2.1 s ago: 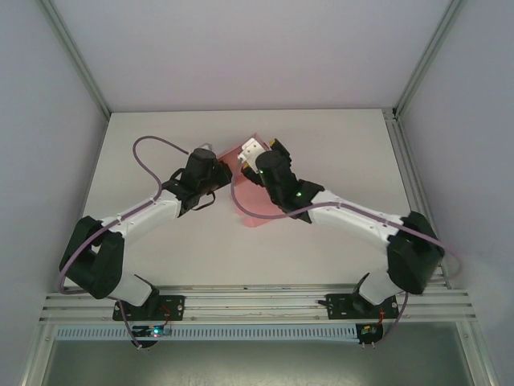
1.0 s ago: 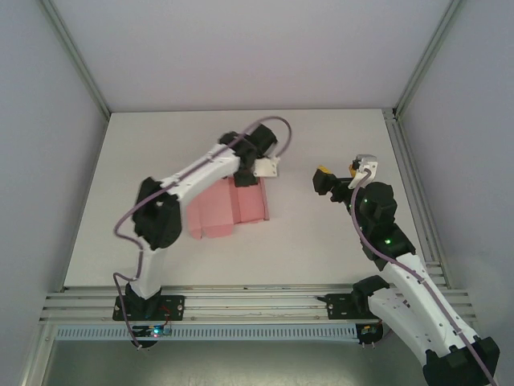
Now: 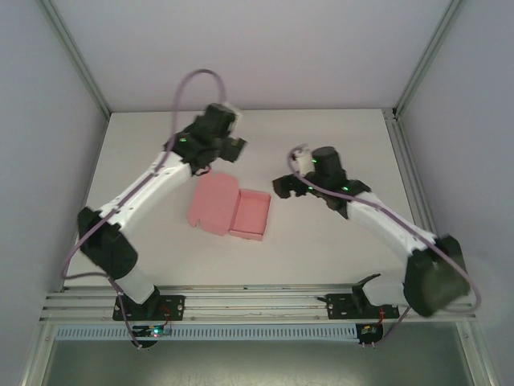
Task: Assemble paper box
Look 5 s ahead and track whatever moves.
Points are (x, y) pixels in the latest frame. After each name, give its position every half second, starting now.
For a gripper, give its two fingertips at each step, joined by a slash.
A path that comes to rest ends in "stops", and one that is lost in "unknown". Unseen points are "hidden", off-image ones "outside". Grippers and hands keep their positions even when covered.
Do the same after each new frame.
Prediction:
pink paper box: (229, 206) (229, 206) (235, 187) (249, 183) (254, 182) (254, 182) (254, 182) (253, 183) (252, 185) (251, 187) (249, 189)
robot's left gripper: (205, 127)/(235, 142) (143, 186)/(172, 174) (146, 181)/(174, 168) (169, 178)/(195, 167) (205, 159)/(227, 156) (221, 162)/(234, 166) (224, 166)/(233, 169) (227, 166)/(231, 168) stops
robot's right gripper: (275, 182)/(297, 171) (250, 197)/(259, 184) (265, 193)/(266, 193) (273, 207)/(277, 207) (276, 181)/(295, 180) (272, 159)/(286, 154) (274, 163)/(285, 157) (278, 164)/(283, 162) (278, 165)/(285, 162) (277, 171)/(285, 168) (276, 176)/(284, 175)

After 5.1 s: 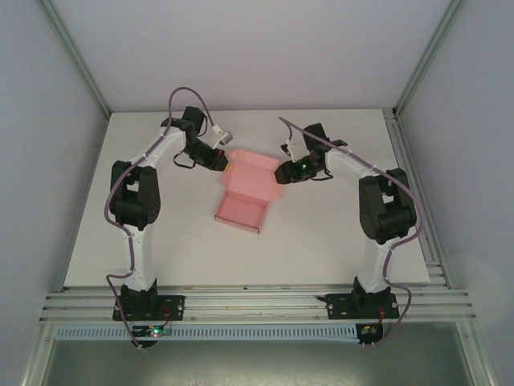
pink paper box: (248, 190) (250, 181) (251, 173) (253, 164) (251, 176) (249, 187) (248, 199) (247, 210) (246, 215) (244, 220) (247, 214)
robot's left gripper: (228, 168)/(228, 168) (227, 167)/(227, 168) (229, 153)/(229, 153) (232, 154)/(232, 154) (235, 169)/(235, 169) (228, 174)/(242, 176) (192, 189)/(218, 187) (185, 197)/(209, 184) (210, 195)/(226, 189) (211, 207)/(227, 201) (198, 195)/(221, 192)
robot's right gripper: (276, 179)/(284, 177) (279, 177)/(279, 177) (274, 148)/(274, 148) (271, 147)/(271, 147) (274, 166)/(274, 166) (273, 176)/(273, 176) (271, 184)/(271, 184) (269, 194)/(269, 194) (267, 198)/(267, 198) (265, 203)/(265, 203) (272, 196)/(273, 196)

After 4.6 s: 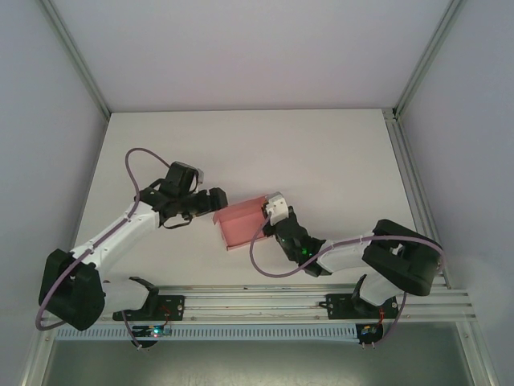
pink paper box: (243, 221) (248, 213) (251, 204) (249, 193) (246, 187) (249, 198) (255, 208) (256, 210) stops
robot's left gripper: (204, 208)/(225, 201) (201, 200)/(222, 200) (219, 196)/(227, 197) (227, 180)/(227, 180) (231, 174)/(231, 174) (232, 190)/(232, 190) (236, 194)/(236, 194) (235, 196)/(237, 197) (212, 206)/(234, 213) (191, 199)/(219, 198) (212, 214)/(232, 208)
robot's right gripper: (266, 202)/(266, 202) (274, 195)/(275, 195) (274, 193)/(274, 193) (270, 178)/(270, 178) (267, 178)/(269, 178) (258, 196)/(274, 190) (271, 208)/(297, 197) (271, 180)/(298, 175) (259, 204)/(284, 195) (256, 206)/(281, 197) (263, 199)/(286, 194)

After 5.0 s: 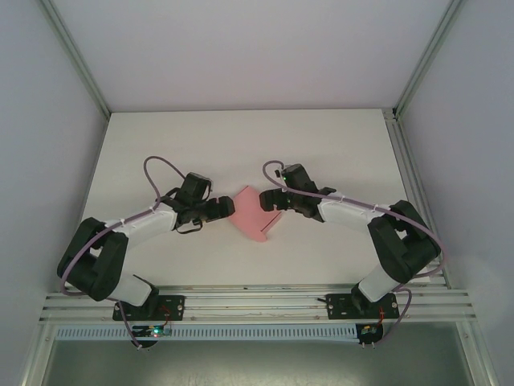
pink paper box: (254, 212) (253, 213) (251, 214) (251, 215) (255, 209) (256, 205) (260, 193) (268, 186) (268, 189) (268, 189) (266, 193)
robot's left gripper: (213, 214)/(233, 208) (217, 215)/(232, 210) (216, 190)/(236, 187) (233, 202)/(241, 201) (235, 202)/(237, 201) (236, 202)/(238, 200) (226, 184)/(242, 182) (245, 166)/(260, 194) (252, 178)/(260, 208) (254, 183)/(258, 202) (255, 187)/(257, 199)
robot's right gripper: (263, 199)/(286, 194) (267, 206)/(291, 202) (273, 213)/(297, 214) (268, 220)/(290, 226) (267, 209)/(285, 217) (264, 201)/(274, 207) (266, 196)/(272, 199) (280, 179)/(284, 187) (280, 184)/(283, 194) (280, 183)/(283, 194) (284, 177)/(291, 197)

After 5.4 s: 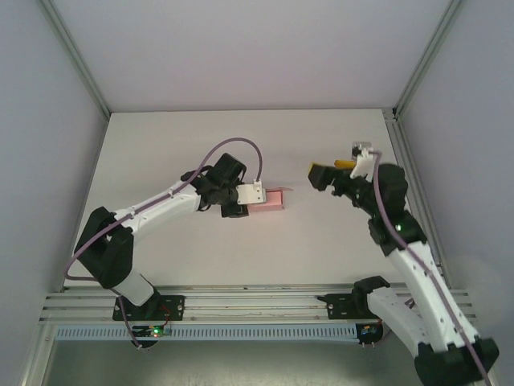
pink paper box: (261, 200) (257, 211) (256, 212) (257, 211) (256, 210) (253, 211) (251, 212) stops
robot's left gripper: (247, 197)/(248, 209) (242, 207)/(244, 220) (243, 207)/(245, 220) (244, 207)/(245, 217) (242, 207)/(245, 218) (242, 206)/(244, 218) (242, 203)/(246, 218) (242, 186)/(251, 208) (220, 197)/(232, 208) (225, 204)/(225, 204) (224, 201)/(224, 201)
robot's right gripper: (311, 165)/(334, 162) (280, 198)/(297, 186) (278, 199)/(286, 192) (278, 194)/(278, 193) (275, 193)/(276, 193) (274, 197)/(275, 197) (273, 200)/(274, 200) (275, 199)/(275, 199) (274, 199)/(274, 199) stops

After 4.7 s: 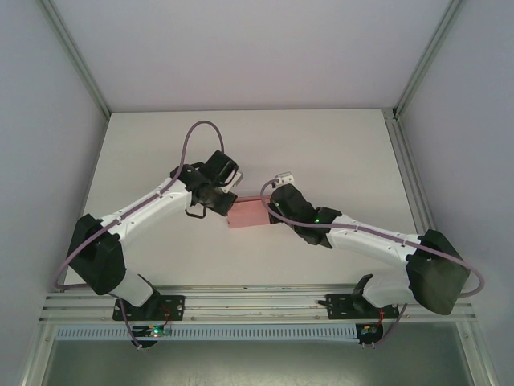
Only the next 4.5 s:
pink paper box: (250, 212) (248, 211) (247, 211) (248, 211) (248, 214) (248, 218) (247, 222) (248, 225) stops
robot's left gripper: (226, 203)/(226, 204) (226, 201)/(226, 201) (227, 201)/(227, 201) (226, 202)/(226, 202) (227, 210)/(229, 210) (212, 225)/(238, 224) (203, 214)/(223, 200) (220, 224)/(232, 209) (226, 219)/(233, 213) (227, 214)/(233, 210)
robot's right gripper: (274, 200)/(274, 200) (271, 200)/(271, 200) (271, 200)/(272, 200) (272, 201)/(272, 201) (273, 210)/(273, 210) (273, 213)/(273, 212) (273, 212)/(273, 212) (272, 212)/(273, 212) (270, 214)/(277, 212) (267, 224)/(292, 211)

